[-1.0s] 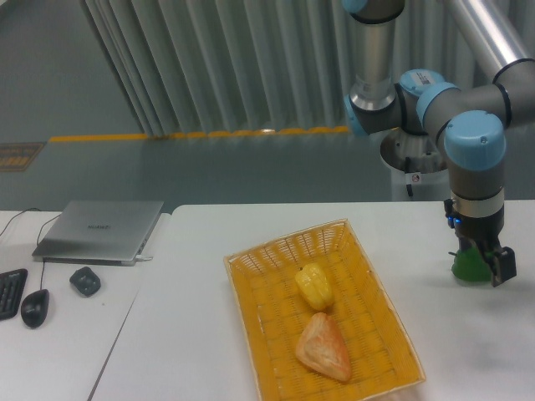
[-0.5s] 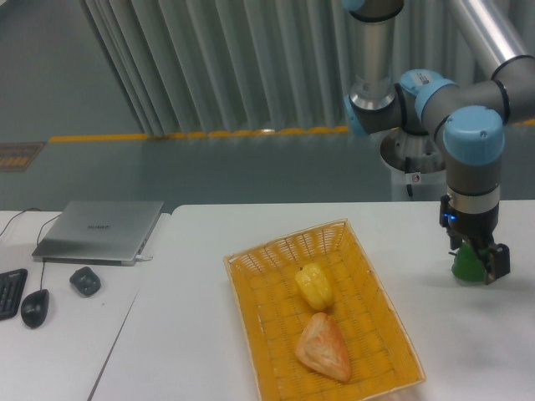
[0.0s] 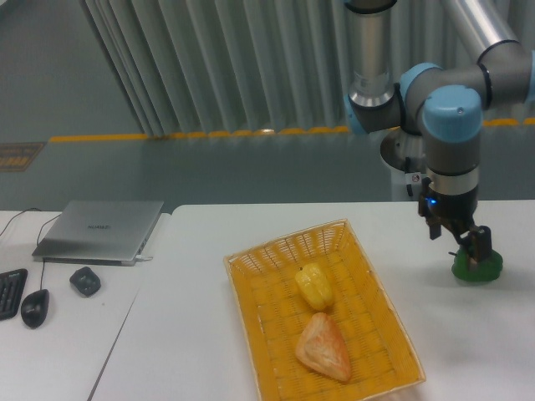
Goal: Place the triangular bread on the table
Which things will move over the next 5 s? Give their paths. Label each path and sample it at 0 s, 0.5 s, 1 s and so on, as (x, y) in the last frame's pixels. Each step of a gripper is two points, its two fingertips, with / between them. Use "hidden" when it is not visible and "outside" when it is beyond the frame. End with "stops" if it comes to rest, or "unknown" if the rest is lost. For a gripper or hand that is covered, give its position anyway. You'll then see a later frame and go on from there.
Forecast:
triangular bread: (324, 348) (324, 348) (324, 348) (324, 348) (324, 348) (324, 348) (324, 348) (325, 350) (328, 346) (345, 325) (384, 296)
gripper: (471, 266)/(438, 238) (413, 272)/(375, 253) (377, 273)/(335, 264) (347, 300)/(307, 289) (348, 327)/(307, 317) (353, 337)/(312, 326) (353, 341)/(314, 330) (340, 340)/(327, 337) (332, 337)/(331, 337) (346, 311)/(344, 311) (393, 283)/(391, 282)

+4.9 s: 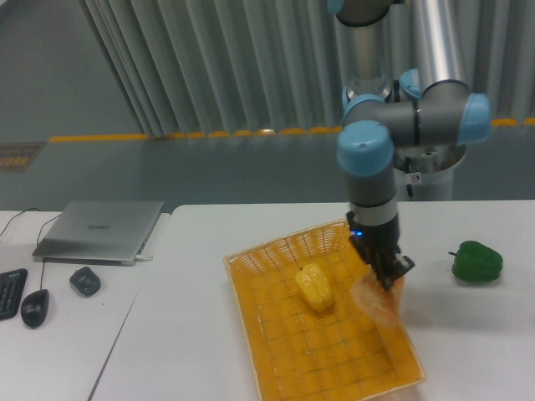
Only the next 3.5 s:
triangular bread: (377, 299) (441, 276) (507, 254) hidden hidden (532, 186) hidden hidden
gripper: (386, 285)/(384, 284) (450, 266)/(448, 265) (525, 242)/(523, 240) outside outside outside outside outside/(518, 236)

